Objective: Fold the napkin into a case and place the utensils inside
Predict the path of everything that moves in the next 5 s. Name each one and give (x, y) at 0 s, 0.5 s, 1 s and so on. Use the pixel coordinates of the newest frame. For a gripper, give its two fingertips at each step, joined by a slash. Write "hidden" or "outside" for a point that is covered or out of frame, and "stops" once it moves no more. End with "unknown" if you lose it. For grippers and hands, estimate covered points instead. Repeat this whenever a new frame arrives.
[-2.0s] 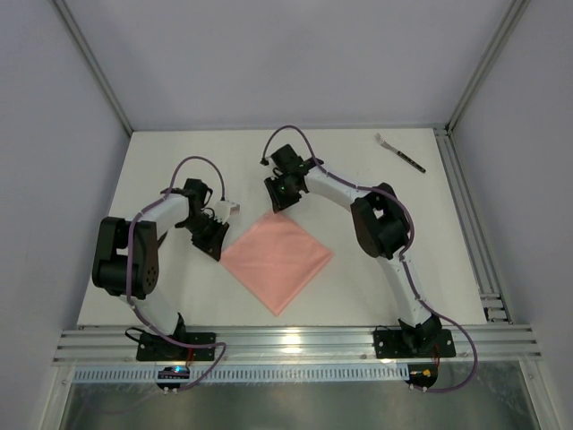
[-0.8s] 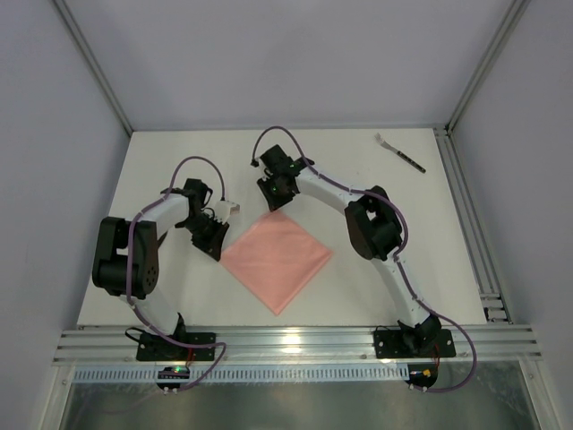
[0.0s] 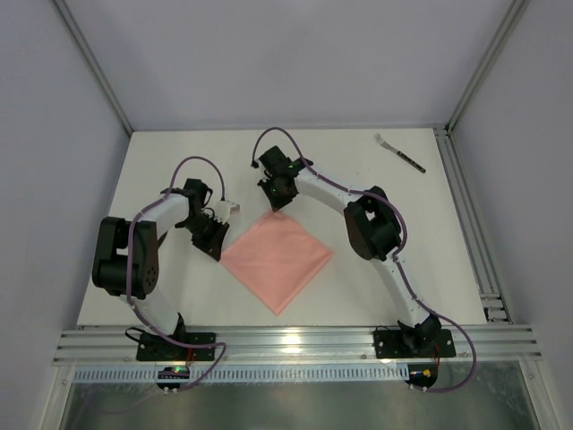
robot's left gripper: (217, 258)/(219, 259) (217, 258)/(219, 259) (217, 258)/(219, 259) (217, 256)/(219, 257) (215, 254)/(218, 256) (215, 254)/(217, 256) (216, 254)/(219, 257) (226, 265)/(228, 268) (224, 268)/(227, 271) stops
robot's right gripper: (274, 211)/(275, 210) (275, 209)/(275, 209) (275, 228)/(275, 228) (270, 264)/(270, 264) (266, 291)/(266, 291) (273, 299)/(273, 299) (273, 303)/(273, 303) (274, 304)/(274, 304) (269, 301)/(278, 293) (307, 268)/(308, 268) (321, 258)/(321, 258)

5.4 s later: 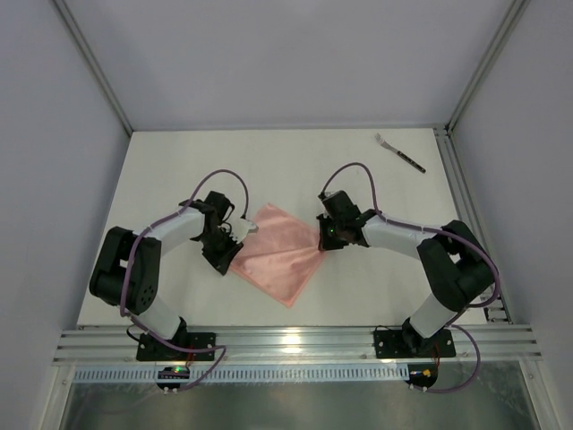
robot's left gripper: (223, 271)/(225, 273) (229, 270)/(231, 274) (222, 250)/(229, 256) (220, 258)/(225, 262) (217, 253)/(223, 261) (216, 253)/(223, 261) (218, 253)/(224, 261) (231, 257)/(235, 266) (243, 258)/(242, 270) (252, 273)/(248, 288) (257, 275)/(253, 287)
robot's right gripper: (320, 248)/(320, 248) (323, 234)/(329, 233) (327, 237)/(335, 237) (330, 241)/(332, 241) (332, 233)/(344, 232) (280, 286)/(288, 268) (283, 310)/(286, 292) (285, 300)/(286, 297) (283, 303)/(288, 291) (289, 300)/(301, 283) (301, 289)/(317, 282)

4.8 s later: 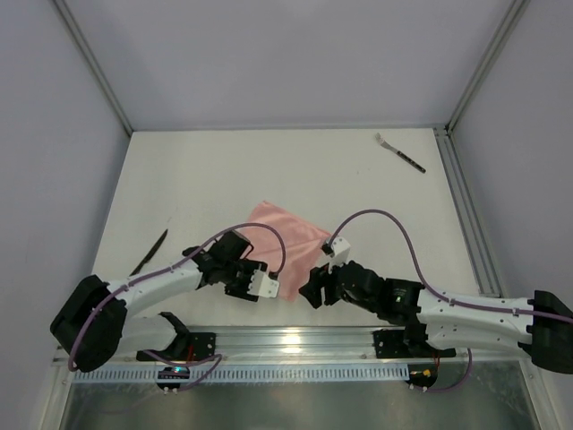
robot's left gripper: (255, 276)/(250, 292) (258, 281)/(258, 282) (264, 278)/(264, 278) (265, 281)/(265, 281) (265, 281)/(265, 281) (268, 280)/(268, 280) (268, 282)/(268, 282) (265, 285)/(263, 300) (247, 253)/(253, 279) (253, 253)/(253, 286) (260, 266)/(256, 297)
robot's right gripper: (300, 289)/(316, 280) (306, 290)/(322, 289) (302, 279)/(318, 281) (301, 295)/(310, 273) (300, 306)/(303, 283) (290, 307)/(292, 285) (296, 290)/(296, 290) (294, 286)/(294, 286) (298, 284)/(298, 284) (293, 285)/(293, 285) (291, 285)/(291, 285)

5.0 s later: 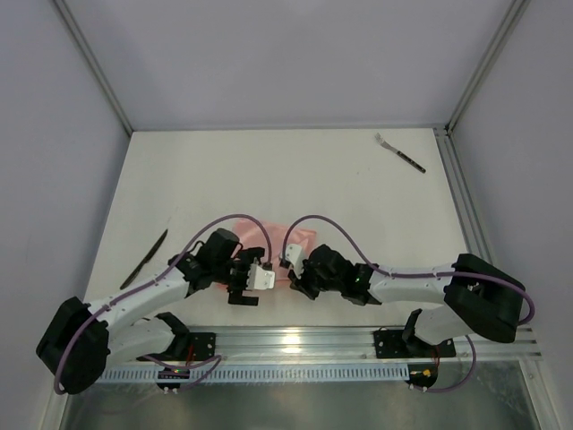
pink napkin: (268, 254) (269, 253) (269, 253) (267, 251) (260, 264) (229, 277) (186, 273) (180, 260) (218, 257) (241, 256) (257, 254)
robot's left gripper: (261, 265)/(257, 297) (249, 269)/(248, 282) (232, 268)/(232, 274) (229, 268)/(229, 268) (213, 261)/(213, 261) (188, 258)/(188, 258) (146, 235)/(146, 235) (147, 216)/(147, 216) (224, 217)/(224, 217) (256, 187)/(259, 209) (228, 255)/(229, 270)
robot's right gripper: (291, 285)/(291, 285) (290, 283)/(290, 283) (292, 284)/(292, 284) (293, 282)/(293, 282) (277, 265)/(277, 265) (256, 285)/(256, 285) (196, 275)/(196, 275) (181, 273)/(181, 273) (254, 273)/(254, 273) (274, 274)/(274, 274) (286, 268)/(286, 268)

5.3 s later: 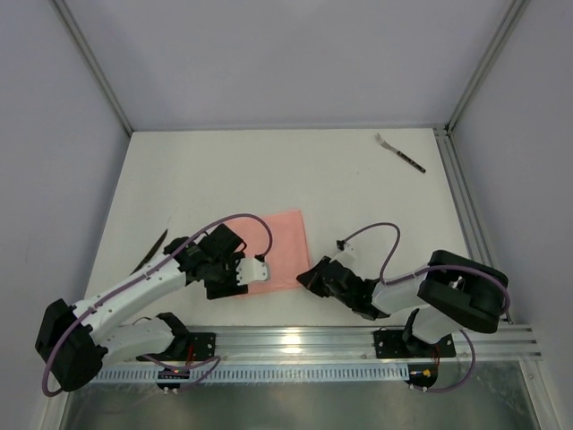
pink napkin: (267, 254) (269, 254) (269, 254) (269, 254) (268, 254) (272, 257) (281, 261) (289, 265) (293, 263) stops
robot's left gripper: (224, 275)/(225, 294) (234, 279)/(235, 291) (236, 288)/(235, 300) (238, 285)/(238, 296) (237, 289)/(236, 296) (240, 284)/(240, 298) (239, 285)/(238, 303) (255, 287)/(249, 312) (260, 296)/(251, 318) (265, 293)/(263, 300) (256, 298)/(256, 298)
robot's right gripper: (298, 277)/(298, 277) (318, 277)/(331, 282) (315, 259)/(319, 259) (309, 267)/(314, 266) (311, 268)/(311, 268) (318, 273)/(318, 273) (334, 282)/(342, 282) (319, 259)/(330, 257) (316, 258)/(325, 255) (315, 260)/(323, 256) (327, 252)/(334, 244)

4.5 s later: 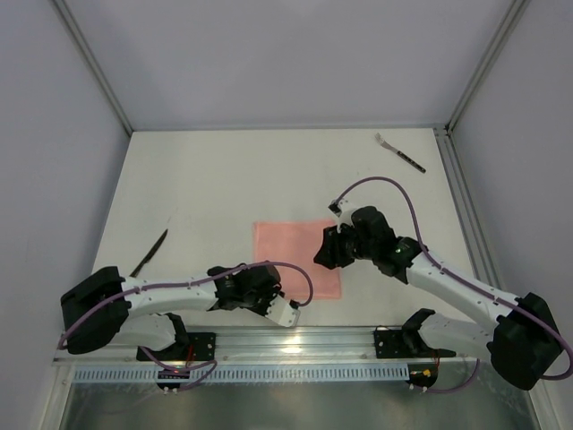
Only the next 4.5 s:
pink napkin: (296, 261) (295, 261) (295, 261) (295, 261) (295, 262) (293, 265) (291, 270) (289, 276) (285, 277) (282, 277)
robot's left gripper: (265, 293)/(262, 299) (257, 295)/(257, 295) (260, 287)/(260, 287) (262, 287)/(262, 287) (261, 289)/(261, 289) (259, 289)/(259, 289) (257, 287)/(257, 288) (245, 274)/(245, 287) (241, 265)/(244, 282) (248, 258)/(250, 280)
robot's right gripper: (315, 259)/(323, 256) (330, 251)/(338, 240) (325, 293)/(328, 277) (301, 316)/(306, 288) (289, 314)/(298, 288) (279, 298)/(286, 285) (287, 293)/(287, 293) (285, 301)/(285, 301) (284, 305)/(284, 305) (277, 301)/(277, 301)

